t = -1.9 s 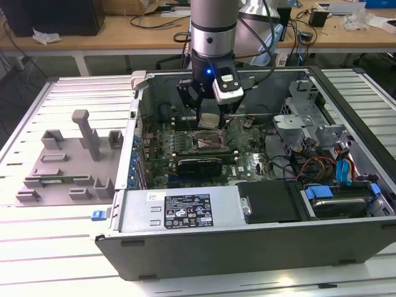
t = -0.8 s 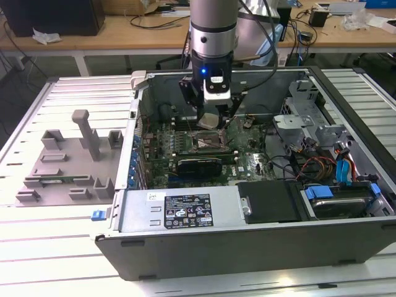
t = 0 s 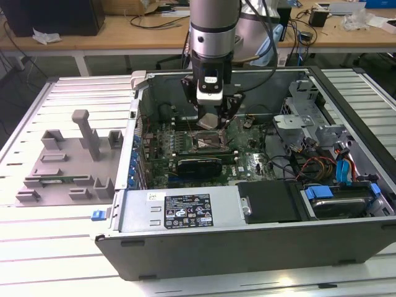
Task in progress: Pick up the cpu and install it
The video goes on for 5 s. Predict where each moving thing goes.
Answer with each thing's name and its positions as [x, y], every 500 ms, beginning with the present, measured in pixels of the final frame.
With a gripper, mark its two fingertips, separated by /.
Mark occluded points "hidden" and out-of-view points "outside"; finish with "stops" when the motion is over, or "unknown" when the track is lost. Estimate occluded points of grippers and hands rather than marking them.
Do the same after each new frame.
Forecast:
gripper: [220, 129]/[204, 122] [219, 130]/[205, 122] [219, 131]/[206, 121] [218, 132]/[207, 121] [217, 133]/[208, 122] [216, 135]/[210, 122] [215, 136]/[211, 123] stops

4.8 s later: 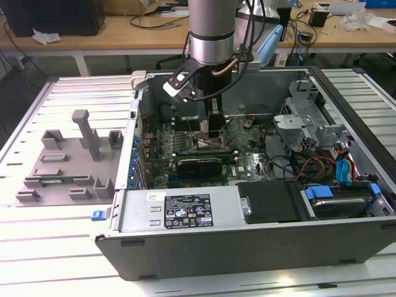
square silver CPU: [210, 126] [210, 127] [210, 128] [209, 130] [209, 132] [209, 134] [208, 136] stops
gripper: [214, 138]/[212, 125] [213, 140]/[211, 127] [213, 140]/[211, 127] [213, 141]/[210, 128] [213, 142]/[210, 130] [212, 144]/[209, 131] [212, 146]/[209, 133] [211, 148]/[208, 135] stops

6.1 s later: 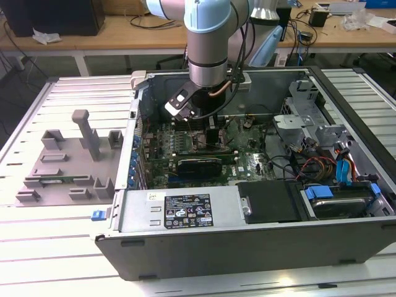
gripper: [211, 149]/[208, 134] [211, 149]/[208, 134] [211, 148]/[208, 136] [211, 148]/[208, 132] [211, 148]/[208, 133] [210, 144]/[209, 138] [209, 141]/[209, 141] stops

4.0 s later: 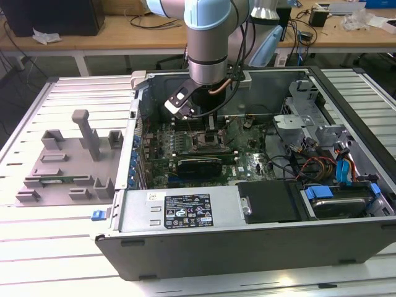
gripper: [209, 142]/[209, 142] [210, 142]/[209, 141] [210, 140]/[210, 140] [210, 136]/[210, 136] [210, 129]/[210, 129] [210, 126]/[210, 126] stops

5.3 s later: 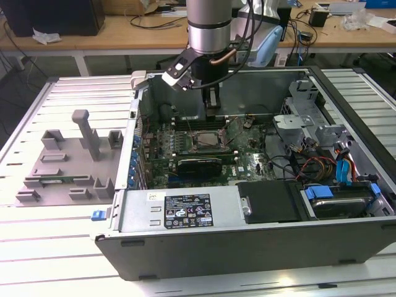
gripper: [210, 123]/[210, 123] [211, 122]/[211, 122] [213, 122]/[213, 121] [215, 121]/[215, 121] [221, 121]/[221, 121] [232, 121]/[232, 120] [243, 120]/[243, 120] [248, 121]/[248, 120] [249, 125]/[249, 125] stops

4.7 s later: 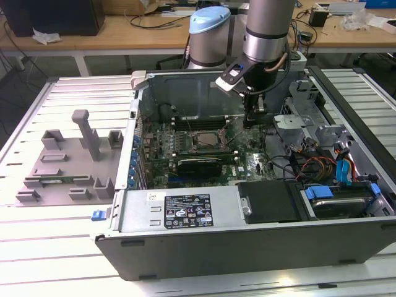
metal CPU socket retention plate: [234, 130] [233, 129] [232, 129] [229, 128] [224, 128] [220, 129] [214, 134] [208, 139] stops
gripper: [248, 127]/[248, 127] [247, 127]/[247, 127] [242, 127]/[242, 127] [237, 127]/[237, 127] [232, 128]/[232, 127] [226, 128]/[226, 128] [223, 128]/[223, 128] stops

